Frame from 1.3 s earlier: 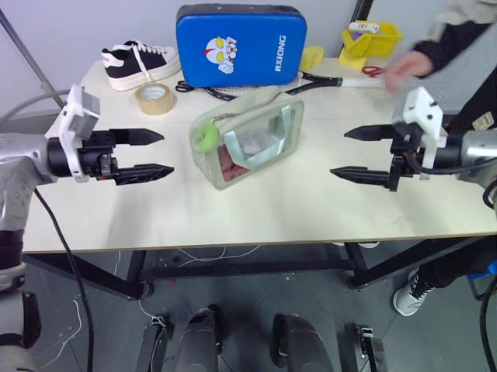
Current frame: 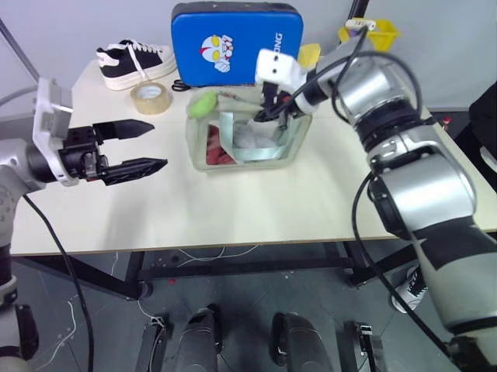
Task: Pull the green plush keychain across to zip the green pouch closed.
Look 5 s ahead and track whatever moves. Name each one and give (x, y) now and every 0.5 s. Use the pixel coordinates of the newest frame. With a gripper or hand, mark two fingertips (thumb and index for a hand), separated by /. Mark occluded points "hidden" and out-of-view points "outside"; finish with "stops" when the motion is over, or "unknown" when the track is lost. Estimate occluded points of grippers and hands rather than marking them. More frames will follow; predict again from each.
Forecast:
green zippered pouch: (248, 129) (253, 141) (260, 153) (267, 163) (262, 163) (260, 160) (259, 161) (261, 163) (260, 166) (258, 170) (254, 172)
green plush keychain: (203, 105) (201, 112) (206, 135) (211, 157) (210, 160) (195, 140) (198, 146) (200, 140) (199, 141) (198, 147) (219, 136)
left gripper: (155, 127)/(168, 161) (164, 129)/(176, 164) (170, 133)/(180, 167) (176, 136)/(184, 171) (178, 137)/(185, 172) (186, 144)/(193, 179) (200, 142)/(203, 148) (195, 125)/(204, 147) (195, 127)/(207, 157) (196, 141)/(203, 156) (217, 134)/(219, 139)
right gripper: (256, 115)/(253, 119) (253, 125)/(251, 133) (251, 141)/(251, 154) (264, 138)/(259, 164) (314, 134)/(308, 164) (308, 148)/(304, 152) (307, 151)/(303, 155) (306, 152)/(302, 156) (303, 157)/(299, 160) (301, 163)/(297, 167) (297, 166)/(293, 170)

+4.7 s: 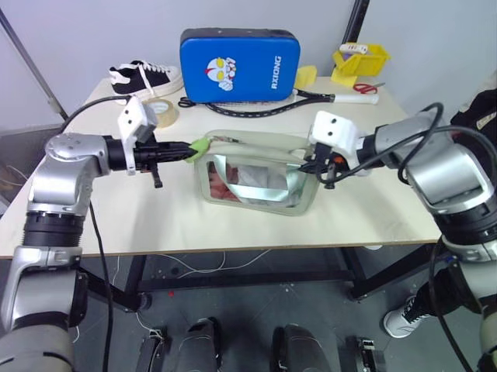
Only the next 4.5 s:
green plush keychain: (197, 149) (233, 128) (236, 137) (235, 137) (238, 137) (240, 138) (242, 129) (275, 146) (309, 173) (333, 202)
left gripper: (196, 146)/(198, 152) (231, 126)/(234, 130) (207, 108)/(224, 138) (196, 148)/(210, 162) (207, 159)/(210, 163) (209, 161)/(212, 165) (209, 161)/(212, 164) (207, 159)/(211, 164) (205, 156)/(210, 163) (200, 154)/(212, 170)
right gripper: (301, 165)/(297, 169) (294, 167)/(290, 170) (294, 167)/(290, 170) (294, 166)/(290, 170) (291, 157)/(285, 177) (245, 115)/(235, 153) (243, 135)/(240, 139) (279, 134)/(269, 143) (317, 141)/(301, 156) (360, 141)/(335, 164)
human hand: outside (440, 143)/(444, 152) (436, 139)/(441, 149) (439, 139)/(443, 149) (440, 139)/(444, 150) (441, 142)/(445, 151) (441, 142)/(445, 151) (446, 140)/(450, 150) (450, 139)/(453, 148) (454, 137)/(457, 147)

